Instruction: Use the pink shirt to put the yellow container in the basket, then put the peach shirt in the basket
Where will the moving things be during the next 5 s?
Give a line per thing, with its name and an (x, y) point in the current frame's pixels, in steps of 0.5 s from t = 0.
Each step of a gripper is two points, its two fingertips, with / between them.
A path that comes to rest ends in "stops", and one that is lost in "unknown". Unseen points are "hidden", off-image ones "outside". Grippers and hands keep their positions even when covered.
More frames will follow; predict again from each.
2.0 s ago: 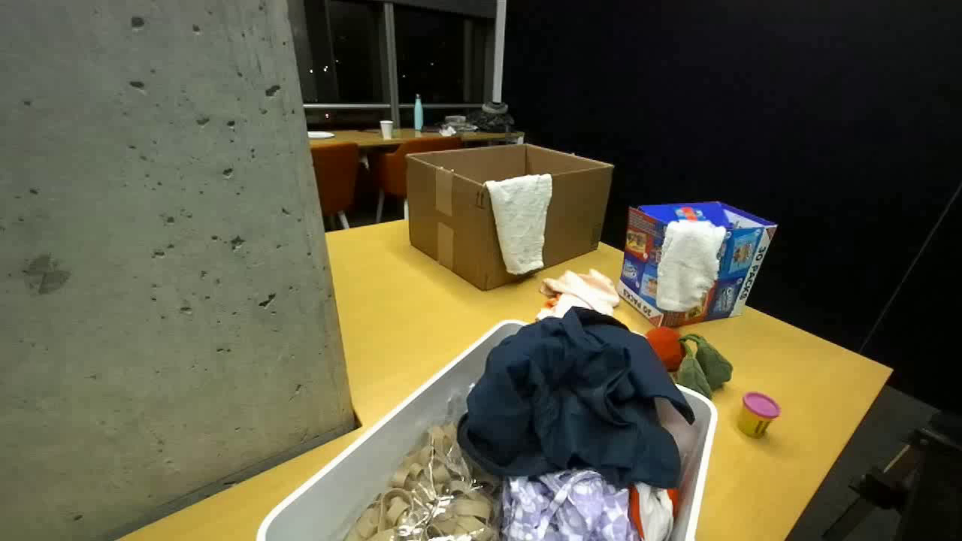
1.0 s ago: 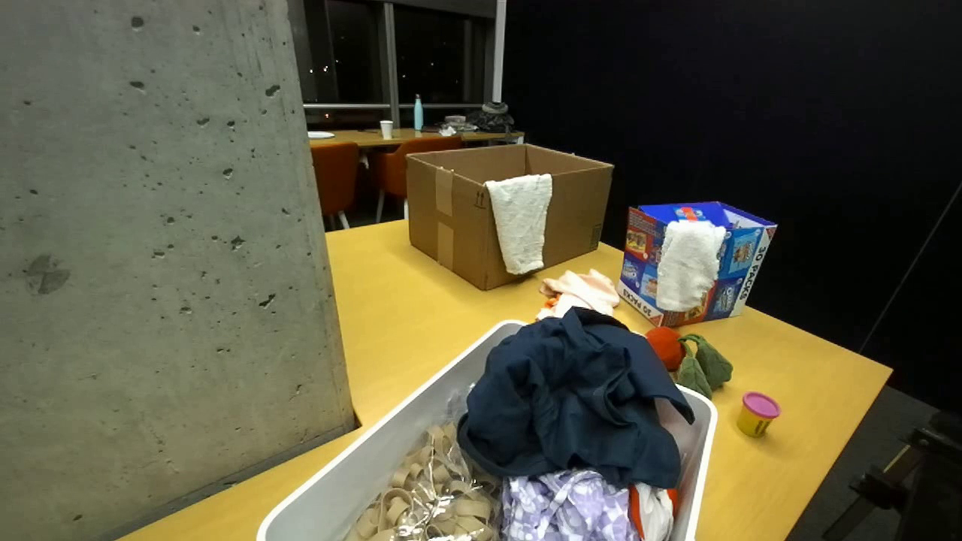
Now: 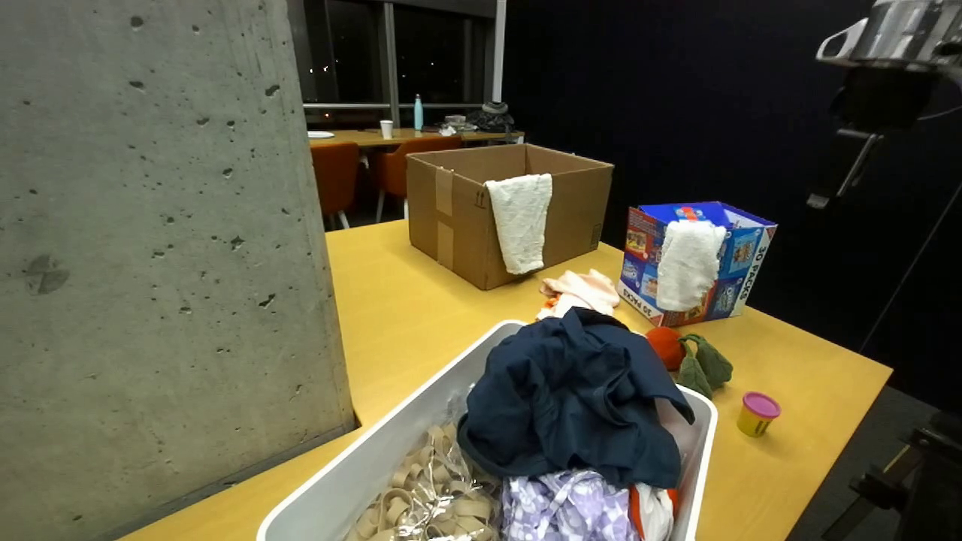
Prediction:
small white towel: (688, 264) (688, 264) (688, 264) (689, 265) (691, 266) (691, 266) (684, 263) (674, 258) (661, 252) hidden hidden
gripper: (820, 215)/(808, 226) (736, 280)/(720, 294) (682, 311)/(663, 325) (668, 337)/(644, 353) (664, 330)/(637, 346) (655, 335)/(623, 354) (630, 328)/(601, 350) (606, 332)/(580, 354) (589, 324)/(564, 346) (586, 339)/(566, 358) (579, 345)/(573, 350)

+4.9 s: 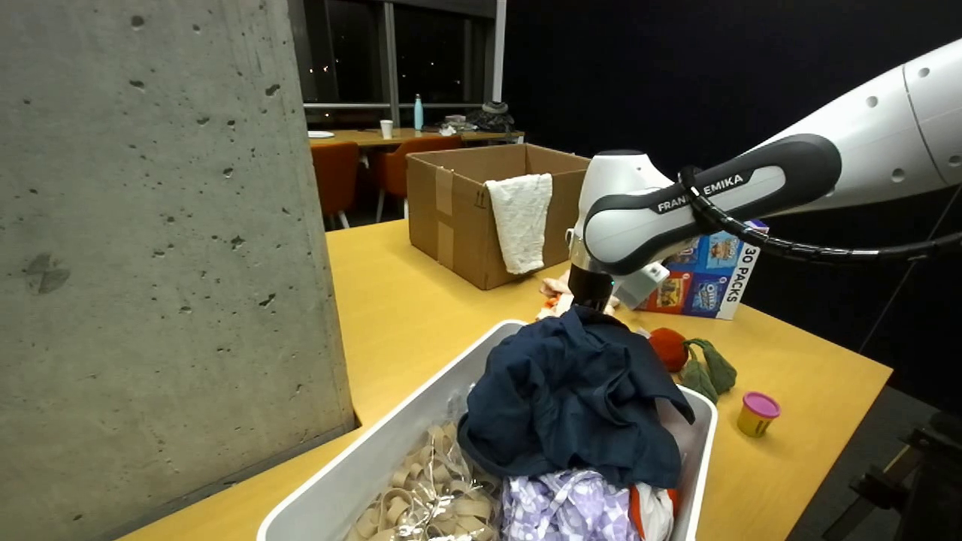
pink shirt: hidden hidden (586, 343) (628, 337) (675, 343) (706, 357) (736, 371) (750, 382) (753, 391) (755, 400) (756, 403)
red plush radish with green leaves: (693, 364) (693, 364) (693, 364) (695, 368) (709, 382) hidden hidden hidden hidden hidden hidden
gripper: (580, 344)/(572, 352) (575, 339)/(573, 340) (590, 311)/(588, 312) (623, 295)/(621, 295) (707, 299)/(704, 299) (791, 318)/(788, 319) (807, 333)/(804, 333) (851, 374)/(835, 372) (891, 366)/(837, 359) (824, 333)/(766, 325) (797, 378)/(741, 371)

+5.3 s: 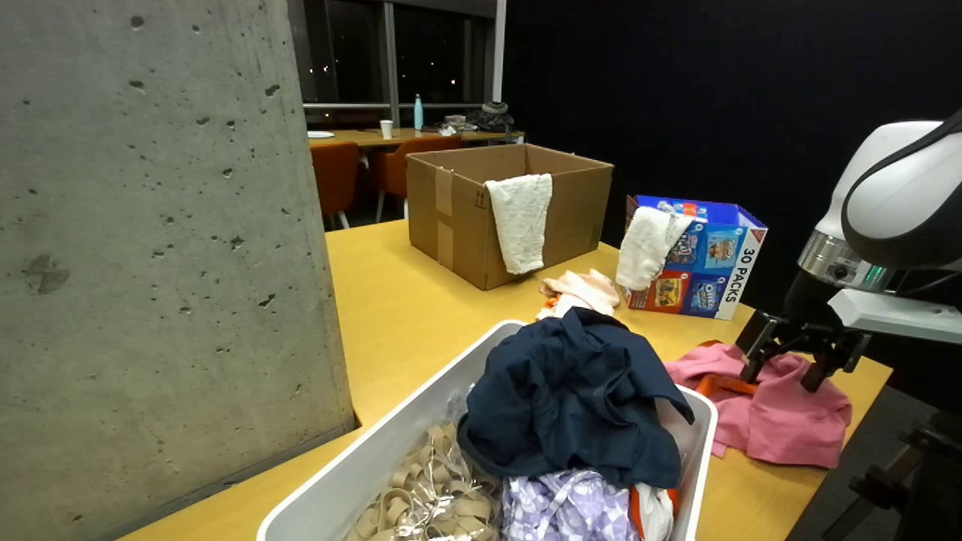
pink shirt: (756, 403) (756, 403) (755, 404) (748, 403) (738, 402) (730, 400) (728, 390) (738, 359) (747, 328) (712, 286) (651, 270)
gripper: (806, 388)/(749, 382) (818, 403)/(760, 396) (817, 410)/(759, 402) (793, 409)/(737, 402) (773, 414)/(719, 408) (754, 414)/(717, 410) (751, 412)/(720, 408) (760, 387)/(729, 383) (791, 331)/(757, 327) (783, 246)/(747, 247) (699, 259)/(662, 267)

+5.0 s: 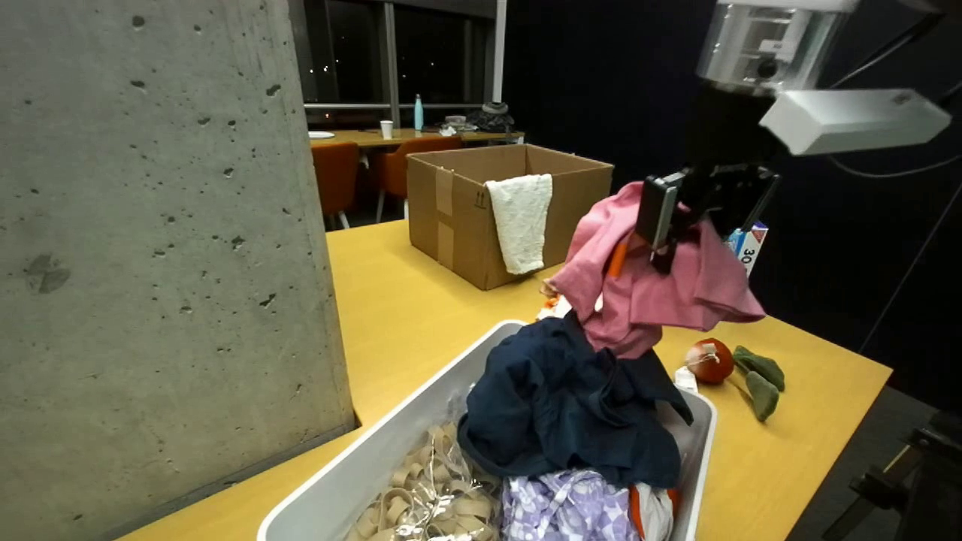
pink shirt: (651, 270) (620, 292) (590, 313) (574, 330) (586, 339) (598, 346) stops
navy garment: (573, 400) (570, 405) (568, 411) (567, 417) (570, 424) stops
gripper: (699, 259)/(662, 267) (615, 306)/(583, 321) (594, 298)/(563, 313) (601, 337)/(570, 354) (632, 360)/(584, 387) (683, 336)/(621, 362) (752, 273)/(690, 277) (764, 242)/(710, 238) (700, 251)/(656, 250) (641, 297)/(603, 302) (626, 318)/(591, 326)

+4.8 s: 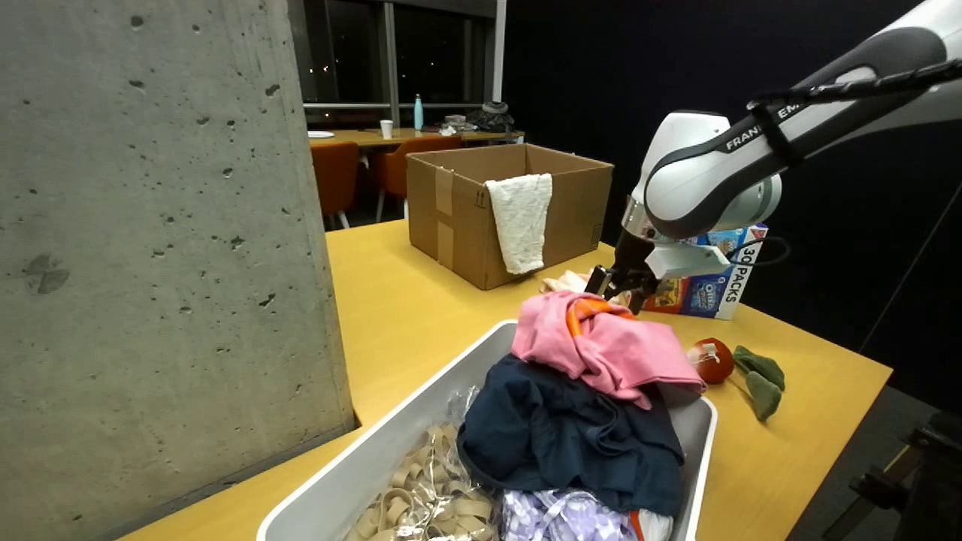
peach shirt: (580, 302) (580, 302) (580, 302) (580, 302) (583, 302) (601, 306) (624, 311) (650, 317) (709, 340) (795, 380) (820, 412)
red plush radish with green leaves: (738, 374) (738, 374) (738, 374) (738, 374) (738, 374) (738, 374) (738, 374) (739, 375) (758, 385) hidden hidden
gripper: (631, 312)/(595, 319) (619, 329)/(586, 338) (615, 350)/(585, 360) (602, 354)/(590, 358) (600, 354)/(599, 355) (645, 328)/(643, 329) (689, 313)/(687, 313) (731, 306)/(728, 306) (799, 303)/(796, 303) (915, 327)/(911, 326) outside

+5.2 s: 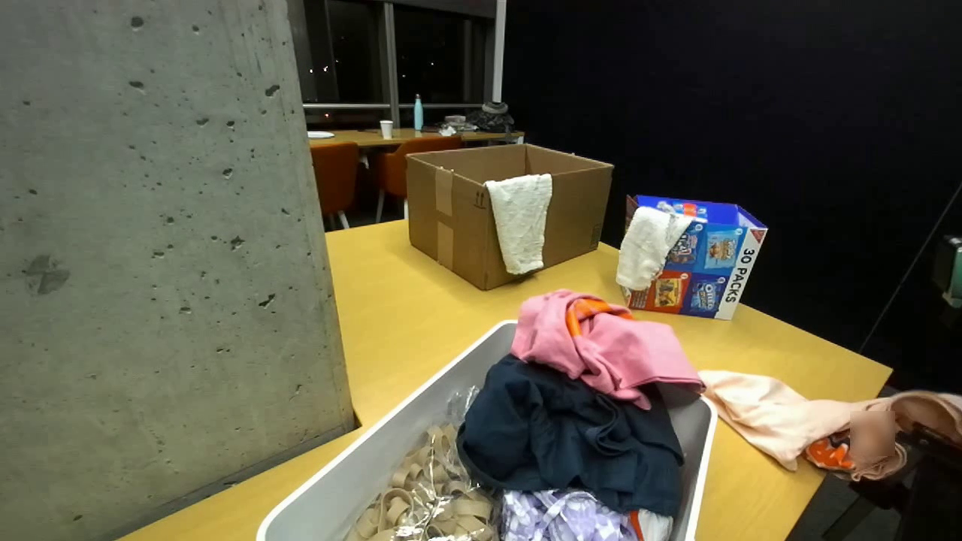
peach shirt: (828, 424) (828, 425) (828, 425) (828, 425) (828, 425) (825, 425) (819, 421) (826, 415) (843, 389) (789, 292) (717, 234)
gripper: outside/(954, 322) outside/(879, 304) (886, 345)/(816, 333) (867, 393)/(799, 381) (867, 424)/(798, 412) (853, 427)/(785, 415) (813, 431)/(781, 425) (814, 405)/(808, 404) (846, 328)/(839, 327) (853, 199)/(846, 199) (781, 86)/(774, 86)

